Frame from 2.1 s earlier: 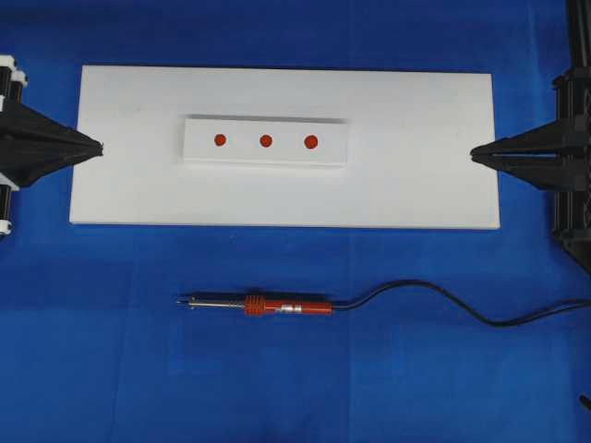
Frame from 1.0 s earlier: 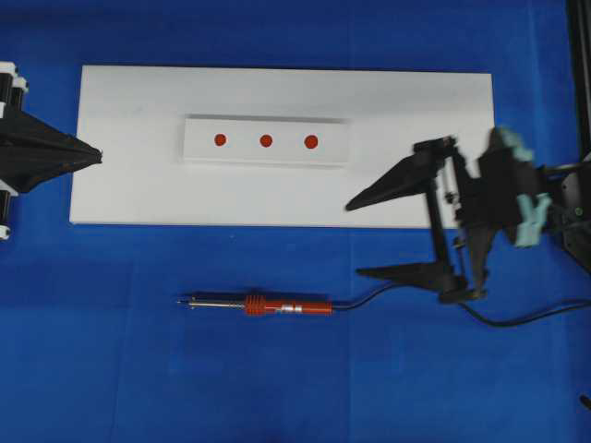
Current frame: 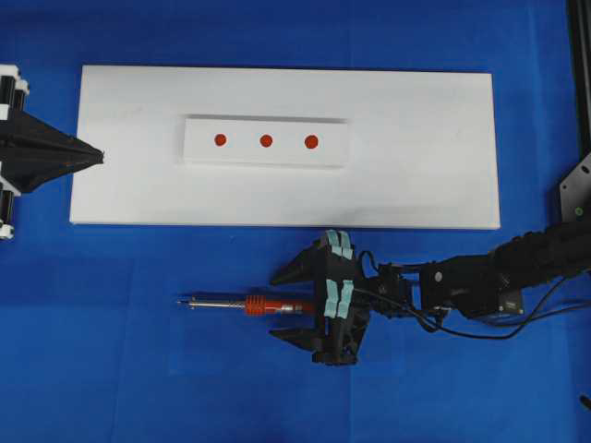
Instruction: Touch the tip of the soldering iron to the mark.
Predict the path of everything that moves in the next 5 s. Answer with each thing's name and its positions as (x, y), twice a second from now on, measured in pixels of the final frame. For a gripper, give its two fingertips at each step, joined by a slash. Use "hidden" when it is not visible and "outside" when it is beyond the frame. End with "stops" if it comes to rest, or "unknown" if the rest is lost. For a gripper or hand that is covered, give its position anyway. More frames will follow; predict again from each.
red-handled soldering iron: (257, 305) (261, 298) (265, 290) (270, 277) (275, 237) (286, 145) (297, 118) (313, 120) (317, 122) (316, 122) (308, 126)
robot's right gripper: (273, 338)/(279, 284) (276, 314)/(277, 306) (276, 314)/(277, 306) (298, 288)/(298, 279) (301, 256)/(301, 248) (310, 142)/(311, 134) (320, 130)/(321, 122) (337, 128)/(338, 120) (339, 129)/(339, 122) (338, 129)/(339, 121) (326, 137)/(327, 129)

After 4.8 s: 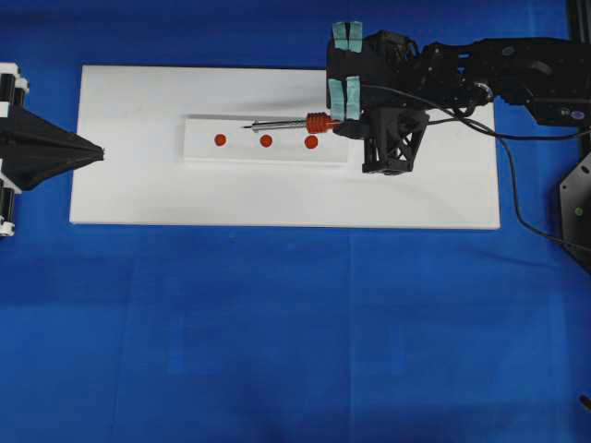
red-handled soldering iron: (316, 123) (297, 131) (289, 136) (291, 137) (292, 137) (292, 137) (292, 132) (302, 113) (341, 118) (362, 120) (365, 120)
robot's right gripper: (337, 131)/(338, 123) (310, 142)/(311, 134) (308, 141)/(309, 133) (311, 142)/(312, 135) (312, 142)/(313, 135) (311, 142)/(312, 135) (313, 141)/(314, 134) (319, 119)/(320, 110) (351, 125)/(352, 117) (389, 129)/(390, 121) (388, 129)/(389, 121)

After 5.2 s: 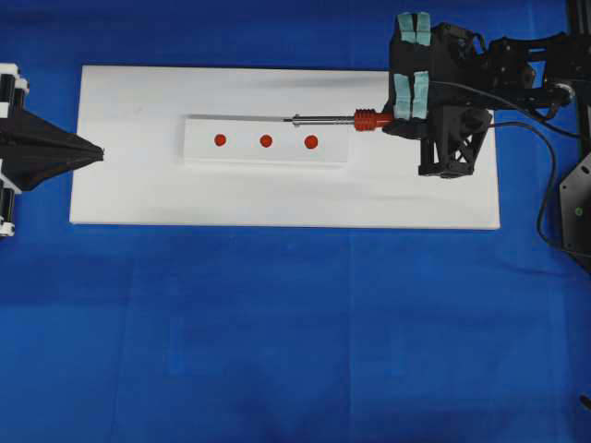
red-handled soldering iron: (365, 120) (358, 125) (351, 130) (340, 136) (339, 137) (338, 137) (339, 137) (339, 135) (341, 122) (351, 94) (383, 103)
robot's right gripper: (388, 129)/(389, 121) (387, 129)/(388, 120) (375, 138)/(376, 130) (361, 144)/(362, 137) (361, 145)/(362, 137) (360, 144)/(361, 137) (358, 144)/(359, 137) (360, 145)/(361, 138) (363, 128)/(364, 120) (369, 101)/(370, 92) (394, 110)/(395, 101)

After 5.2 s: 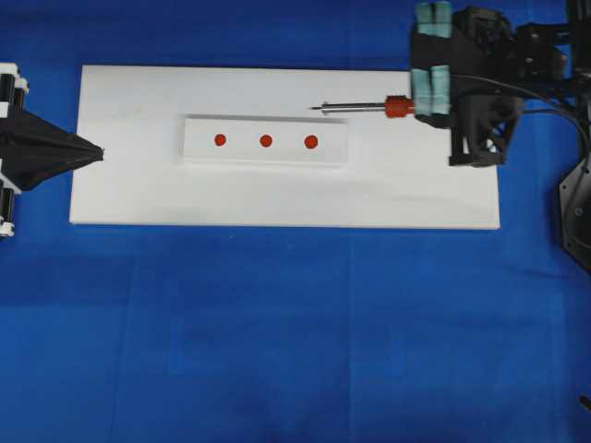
red-handled soldering iron: (396, 107) (401, 108) (407, 110) (407, 116) (390, 133) (385, 139) (385, 140) (385, 140) (385, 140) (385, 137) (389, 119)
robot's right gripper: (420, 116)/(421, 108) (437, 118)/(438, 109) (436, 118)/(438, 109) (430, 125)/(431, 117) (411, 142)/(412, 134) (408, 149)/(409, 142) (408, 150)/(409, 142) (408, 150)/(409, 142) (408, 150)/(409, 142) (408, 150)/(409, 143) (413, 123)/(414, 115)

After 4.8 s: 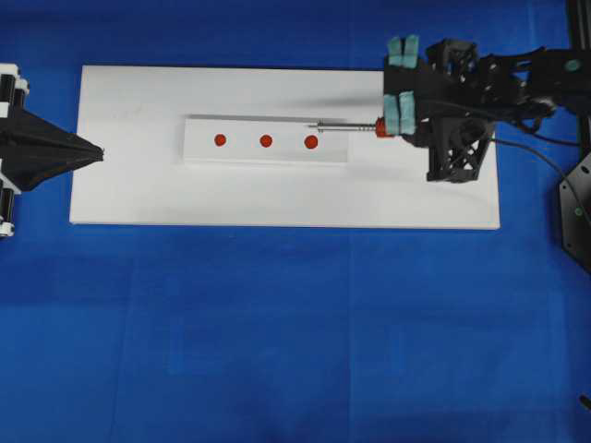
red-handled soldering iron: (385, 127) (394, 107) (394, 118) (393, 181) (381, 258) (314, 266) (259, 274) (255, 284) (251, 294) stops
robot's right gripper: (407, 137)/(408, 129) (417, 118)/(418, 109) (417, 121)/(418, 112) (417, 191)/(417, 183) (417, 276)/(417, 267) (339, 276)/(340, 267) (288, 277)/(289, 268) (277, 296)/(278, 288) (272, 307)/(272, 300) (268, 324)/(273, 285) (270, 321)/(278, 262)

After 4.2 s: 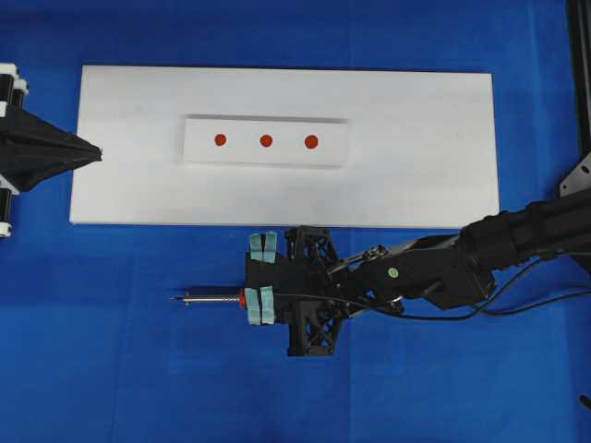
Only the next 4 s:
robot's right gripper: (271, 308)/(272, 300) (269, 332)/(274, 275) (282, 315)/(290, 251) (278, 251)/(290, 189) (285, 149)/(305, 92) (398, 146)/(417, 83) (483, 165)/(494, 103) (485, 182)/(493, 127) (485, 182)/(493, 127)

